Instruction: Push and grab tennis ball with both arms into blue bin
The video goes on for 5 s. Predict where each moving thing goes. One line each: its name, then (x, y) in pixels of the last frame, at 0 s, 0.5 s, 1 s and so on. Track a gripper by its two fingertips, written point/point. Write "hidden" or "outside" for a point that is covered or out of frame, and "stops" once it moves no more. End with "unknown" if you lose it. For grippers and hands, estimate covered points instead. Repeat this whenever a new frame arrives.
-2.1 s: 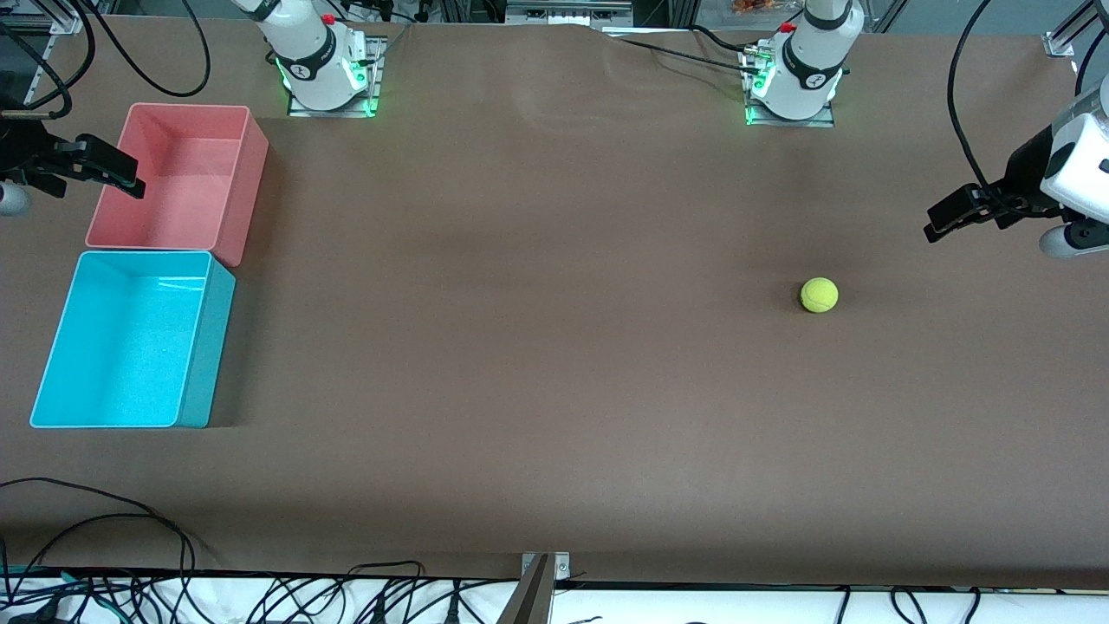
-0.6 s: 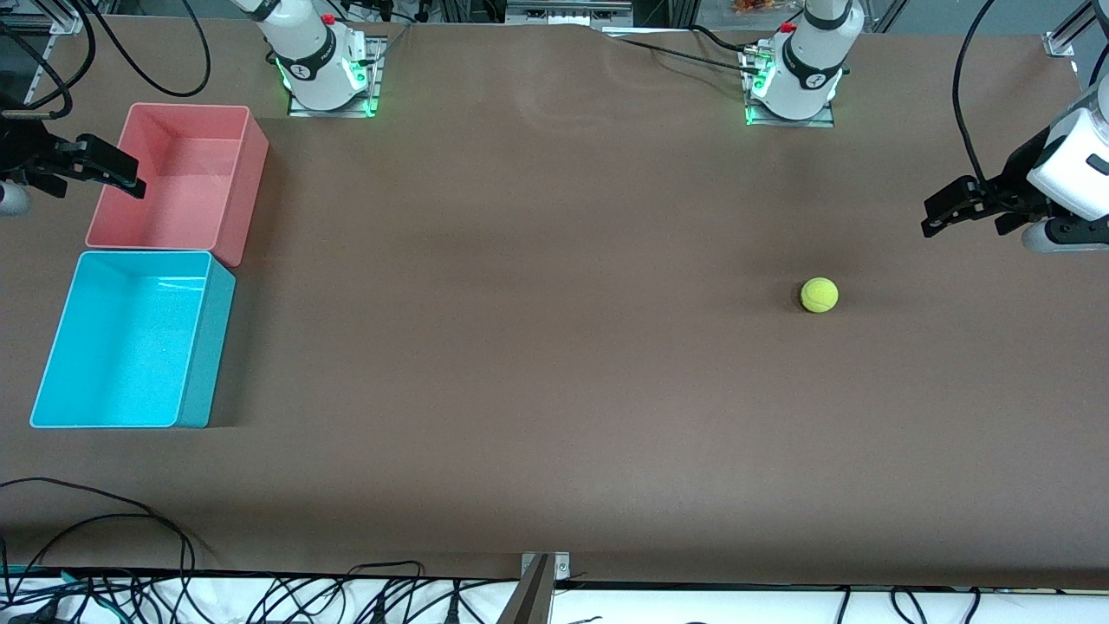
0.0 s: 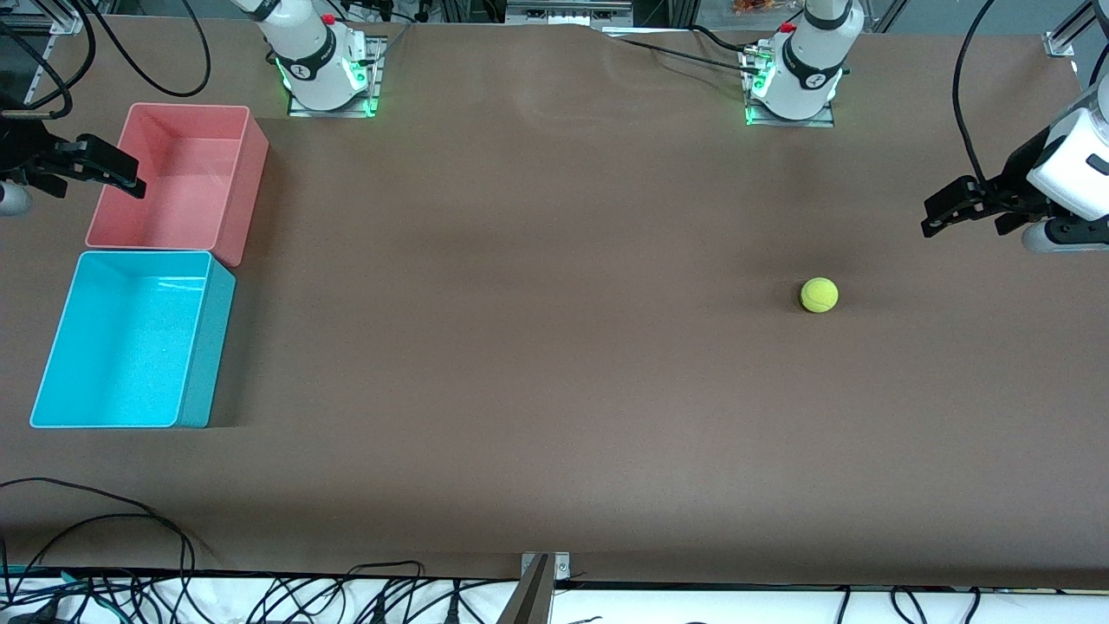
robot's left gripper: (928, 229)/(995, 227) (927, 229)/(995, 227) (926, 229)/(994, 227) (926, 229)/(994, 227) (926, 229)/(994, 227) (926, 229)/(994, 227) (926, 229)/(994, 227) (927, 231)/(995, 228) (935, 236)/(977, 230) (945, 251)/(945, 251) (916, 282)/(916, 282)

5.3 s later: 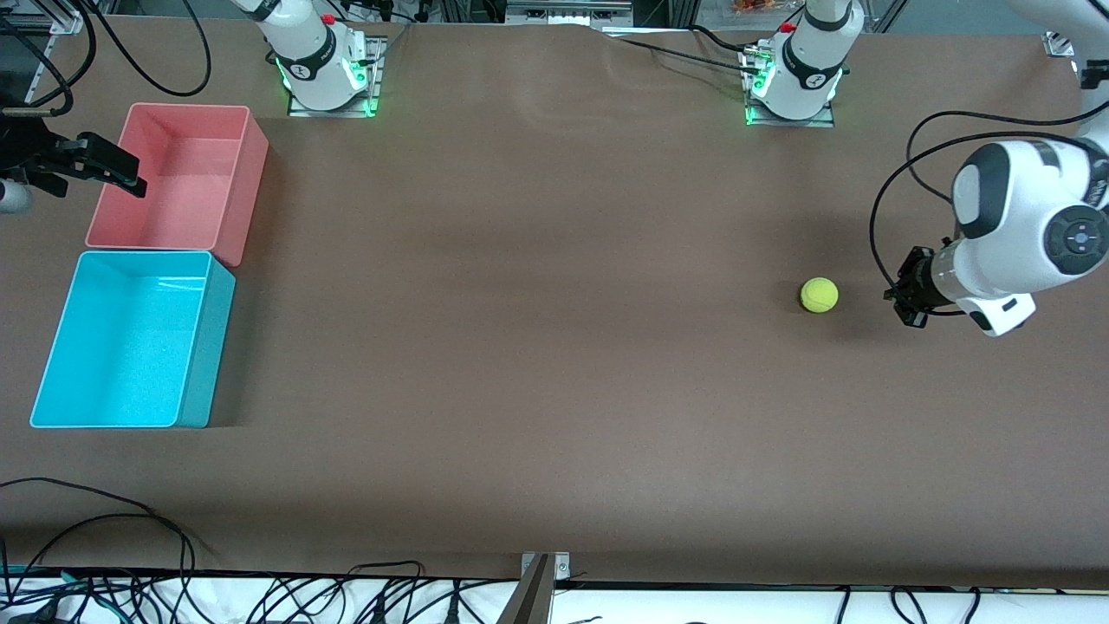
yellow tennis ball: (820, 295) (820, 295) (820, 295) (820, 295) (764, 297) (665, 299) (529, 303) (412, 306) (308, 308) (244, 314) (260, 312)
robot's left gripper: (887, 296)/(887, 296) (869, 289)/(869, 289) (864, 292)/(864, 291) (926, 285)/(926, 285) (840, 297)/(840, 297) (818, 290)/(818, 289) (853, 303)/(853, 303) (921, 303)/(921, 302) (954, 297)/(954, 297) (955, 275)/(970, 272) (951, 278)/(1012, 268)
robot's right gripper: (67, 190)/(140, 190) (67, 190)/(140, 190) (67, 190)/(140, 190) (67, 190)/(139, 190) (67, 190)/(139, 190) (67, 190)/(139, 190) (67, 190)/(140, 190) (74, 190)/(146, 189) (82, 191)/(154, 189) (115, 218)/(182, 216) (165, 258)/(229, 252)

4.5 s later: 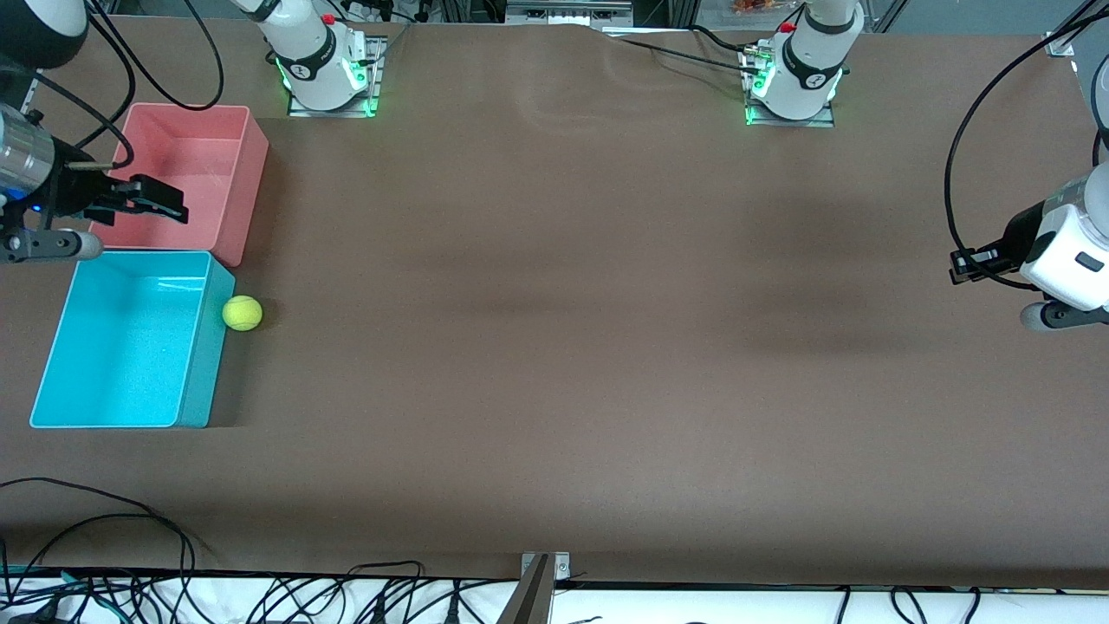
yellow tennis ball: (243, 314) (260, 312) (266, 311) (270, 310) (271, 310) (272, 310) (258, 309) (222, 307) (187, 305) (166, 300) (168, 293)
robot's left gripper: (955, 275)/(971, 272) (950, 278)/(1013, 268) (941, 277)/(1010, 267) (961, 273)/(1035, 261) (941, 218)/(1014, 212) (912, 207)/(983, 203) (922, 203)/(995, 205) (938, 202)/(1011, 203) stops
robot's right gripper: (115, 219)/(183, 217) (166, 258)/(230, 253) (204, 302)/(261, 297) (229, 305)/(280, 300) (241, 310)/(290, 305) (246, 311)/(294, 305) (252, 315)/(289, 310) (242, 316)/(276, 312) (184, 316)/(225, 313) (123, 301)/(163, 297) (148, 292)/(183, 288)

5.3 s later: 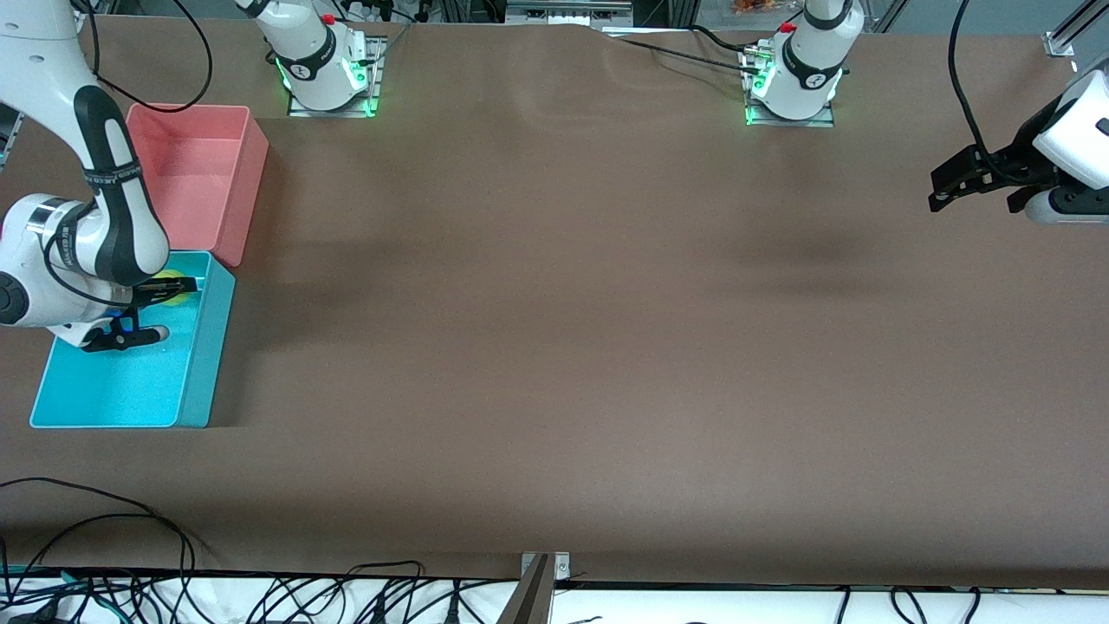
robot's right gripper: (159, 291)/(191, 286) (164, 291)/(196, 287) (149, 291)/(195, 285) (113, 289)/(165, 281) (97, 289)/(158, 282) (76, 264)/(141, 260) (46, 217)/(119, 210) (43, 156)/(113, 153) (25, 144)/(100, 141) (37, 149)/(110, 148) (46, 159)/(119, 157)

